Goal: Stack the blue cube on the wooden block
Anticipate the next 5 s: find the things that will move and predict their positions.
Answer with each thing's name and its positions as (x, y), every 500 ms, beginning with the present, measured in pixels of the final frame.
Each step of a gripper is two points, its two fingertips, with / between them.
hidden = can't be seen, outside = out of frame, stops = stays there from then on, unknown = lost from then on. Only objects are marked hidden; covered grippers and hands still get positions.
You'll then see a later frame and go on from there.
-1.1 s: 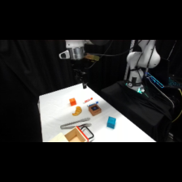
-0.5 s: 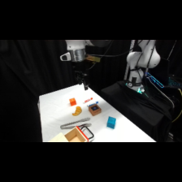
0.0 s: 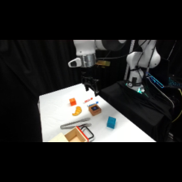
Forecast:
black robot gripper: (87, 91)/(96, 96) (94, 97)/(105, 102) (100, 103)/(112, 107) (104, 109)/(118, 113) (108, 115)/(122, 118) (108, 119)/(121, 122) (107, 120)/(120, 123) (106, 121)/(118, 124) (106, 121)/(117, 124) (107, 120)/(116, 123) (108, 118)/(115, 120)

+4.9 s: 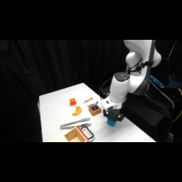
blue cube: (112, 121) (107, 115) (102, 109) (97, 104) (96, 102) (95, 100) (94, 103) (95, 105) stops
black robot gripper: (108, 119)/(115, 121) (104, 114)/(110, 116) (99, 108)/(105, 110) (94, 103)/(100, 105) (93, 101)/(98, 104) (92, 99)/(97, 102) (92, 102)/(96, 105) (93, 104)/(97, 107) (93, 105)/(97, 108) (92, 104)/(98, 109) (92, 101)/(99, 107)

